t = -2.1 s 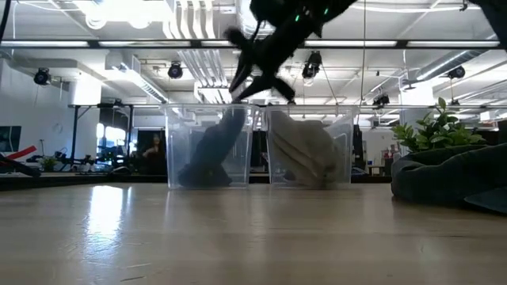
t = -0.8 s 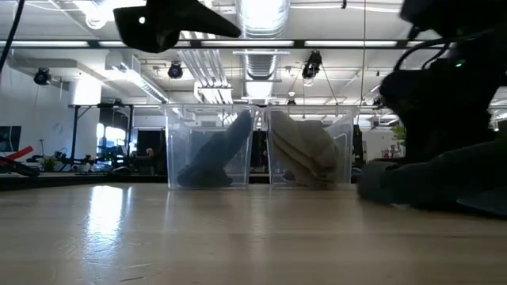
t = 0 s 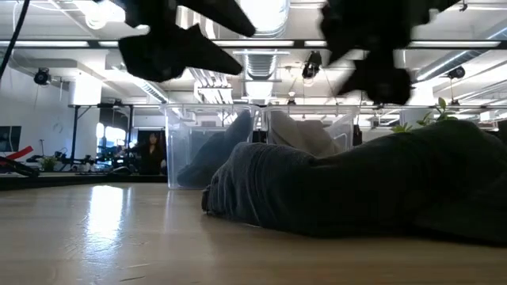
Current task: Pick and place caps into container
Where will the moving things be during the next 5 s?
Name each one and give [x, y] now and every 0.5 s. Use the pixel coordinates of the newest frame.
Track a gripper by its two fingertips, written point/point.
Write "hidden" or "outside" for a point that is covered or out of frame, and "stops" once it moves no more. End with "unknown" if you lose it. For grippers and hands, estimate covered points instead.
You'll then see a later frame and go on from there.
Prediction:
dark gray cap: [372, 182] [372, 182] [347, 174] [325, 162] [299, 175] [280, 126] [252, 67] [219, 77] [210, 137] [201, 137] [200, 135]
blue cap: [215, 154] [215, 154] hidden hidden [215, 154] hidden [215, 154] [215, 154] [211, 156] [200, 158] [200, 158]
clear plastic container: [209, 146] [209, 146] hidden hidden [209, 146] [209, 146] [209, 146] [209, 146] [205, 146] [195, 146] [195, 146]
clear plastic container: [310, 146] [310, 146] hidden hidden [310, 146] [310, 146] [310, 146] [310, 146] [306, 146] [298, 146] [298, 146]
beige caps: [304, 150] [304, 150] hidden hidden [304, 150] [304, 150] [304, 150] [304, 150] [301, 150] [293, 151] [293, 151]
robot's left gripper: [238, 63]/[250, 30] [284, 148]/[300, 120] [234, 220]/[248, 187] [236, 216]/[252, 181] [229, 221]/[246, 188] [281, 87]/[301, 49] outside outside outside outside outside
robot's right gripper: [325, 68]/[334, 92] outside outside outside [444, 131]/[466, 168] [360, 81]/[362, 87] outside [249, 26]/[249, 26] [213, 102]/[213, 102] [207, 101]/[213, 106] [213, 52]/[223, 63]

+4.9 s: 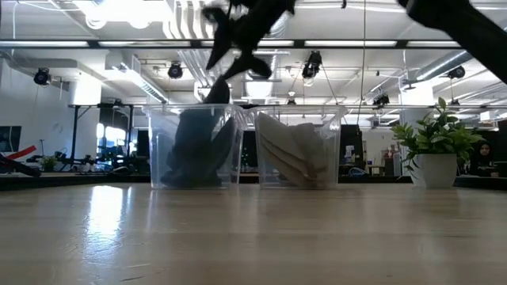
robot's left gripper: outside outside [179, 26]/[181, 6] [153, 26]/[150, 5] [140, 54]/[136, 35] [130, 112]/[127, 96] [128, 78]/[121, 59] [129, 82]/[122, 63] [129, 82]/[122, 63] [127, 79]/[116, 69] [128, 76]/[117, 65]
robot's right gripper: [208, 73]/[219, 83] [256, 13]/[262, 26] [334, 18]/[338, 28] [373, 5]/[368, 21] [399, 97]/[395, 109] [407, 119]/[403, 129] [409, 64]/[402, 77] [403, 64]/[397, 77] stops

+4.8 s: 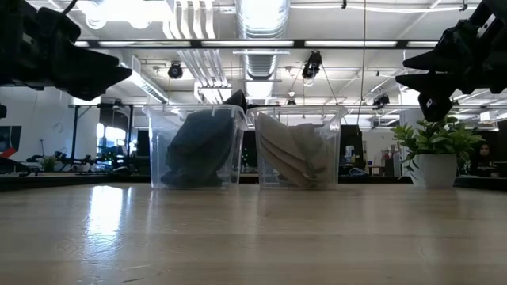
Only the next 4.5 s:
robot's right gripper: [403, 66]/[397, 78] [403, 66]/[397, 78] [405, 63]/[398, 75] [411, 63]/[401, 69] stops

